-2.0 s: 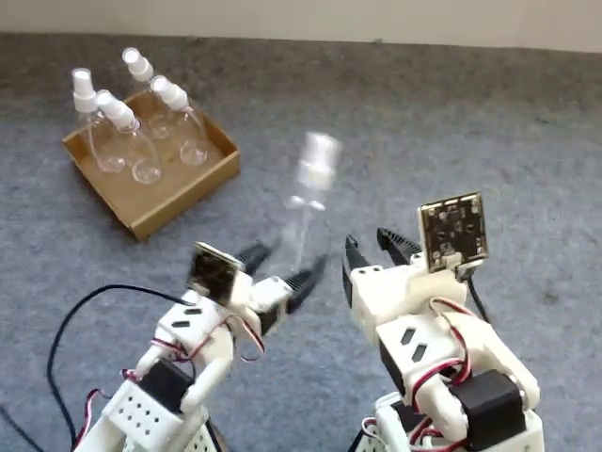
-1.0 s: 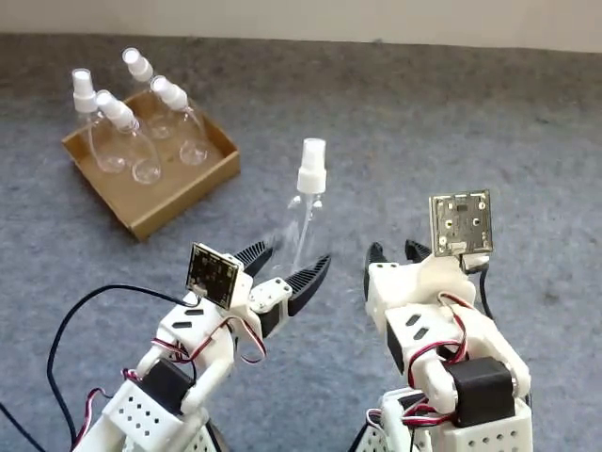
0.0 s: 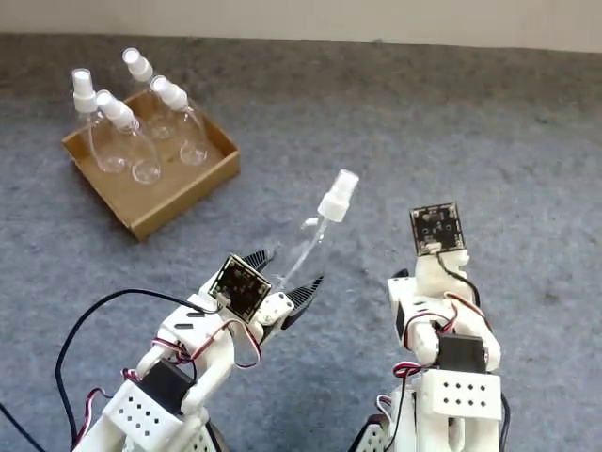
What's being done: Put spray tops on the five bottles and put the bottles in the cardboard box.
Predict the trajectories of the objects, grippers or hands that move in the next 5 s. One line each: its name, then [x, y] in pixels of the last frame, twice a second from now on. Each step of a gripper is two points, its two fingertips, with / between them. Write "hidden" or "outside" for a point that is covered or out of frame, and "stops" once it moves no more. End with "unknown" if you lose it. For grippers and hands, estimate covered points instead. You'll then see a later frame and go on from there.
clear spray bottle with white top: [308, 240] [308, 240] [308, 240] [305, 258] [303, 273] [303, 262] [303, 251] [308, 250] [306, 253] [283, 264] [276, 257]
left gripper: [278, 249]/[324, 276] [278, 249]/[324, 276] [278, 249]/[324, 276] [272, 269]/[314, 294] [267, 283]/[305, 310] [268, 271]/[310, 298] [269, 259]/[315, 285] [275, 260]/[321, 284] [276, 261]/[322, 286] [268, 260]/[314, 287] [262, 256]/[309, 276]
right gripper: [404, 269]/[420, 268] [386, 261]/[392, 260] [383, 227]/[388, 227] [399, 249]/[405, 249] [419, 265]/[425, 265] [403, 259]/[409, 259] [388, 253]/[393, 253] [356, 248]/[362, 248] [337, 233]/[342, 231] [308, 226]/[313, 225] [328, 220]/[334, 219]

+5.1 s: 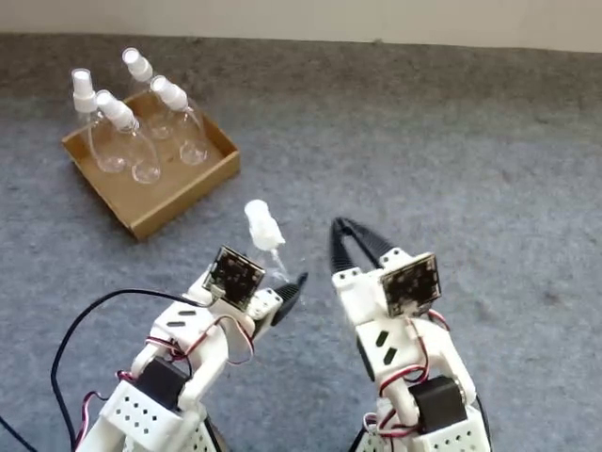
clear spray bottle with white top: [276, 255] [229, 235] [197, 211] [164, 186] [138, 165] [137, 159] [125, 154] [129, 161] stops
left gripper: [261, 255]/[308, 273] [216, 239]/[265, 244] [182, 219]/[231, 223] [147, 198]/[197, 202] [120, 179]/[170, 182] [119, 169]/[167, 169] [110, 165]/[157, 162] stops
right gripper: [335, 219]/[340, 218] [349, 229]/[355, 228] [349, 226]/[354, 225] [348, 223]/[354, 223] stops

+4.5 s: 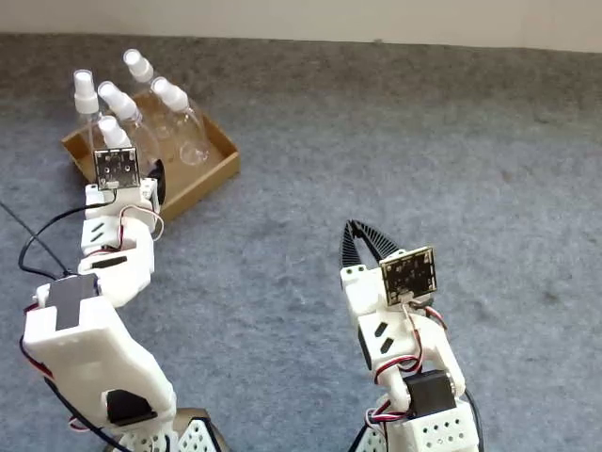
left gripper: [113, 163]/[160, 159] [113, 163]/[160, 159] [114, 166]/[161, 163] [113, 171]/[169, 169] [109, 174]/[176, 173] [103, 181]/[174, 180] [98, 188]/[171, 186] [77, 215]/[123, 218] [120, 254]/[145, 259] [175, 265]/[190, 271] [179, 266]/[190, 271]

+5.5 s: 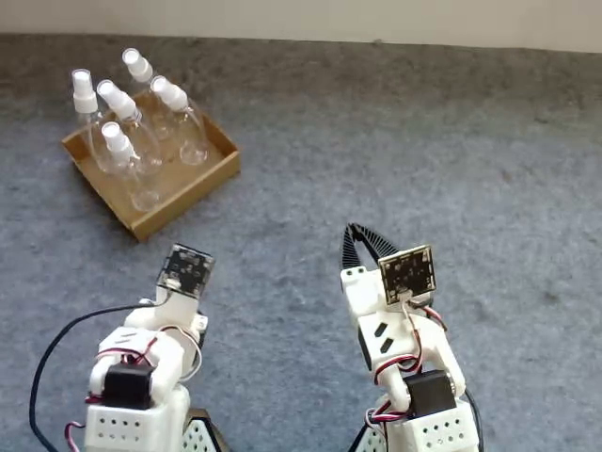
left gripper: [188, 285]/[196, 288] [184, 286]/[191, 288] [179, 287]/[187, 288] [175, 287]/[182, 288] [170, 287]/[178, 287] [166, 287]/[173, 287] [161, 286]/[168, 286] [157, 286]/[165, 286] stops
right gripper: [348, 224]/[354, 223] [362, 239]/[367, 239] [376, 255]/[381, 254] [389, 270]/[395, 269] [393, 286]/[399, 285] [397, 302]/[402, 302] [400, 315]/[405, 315] stops

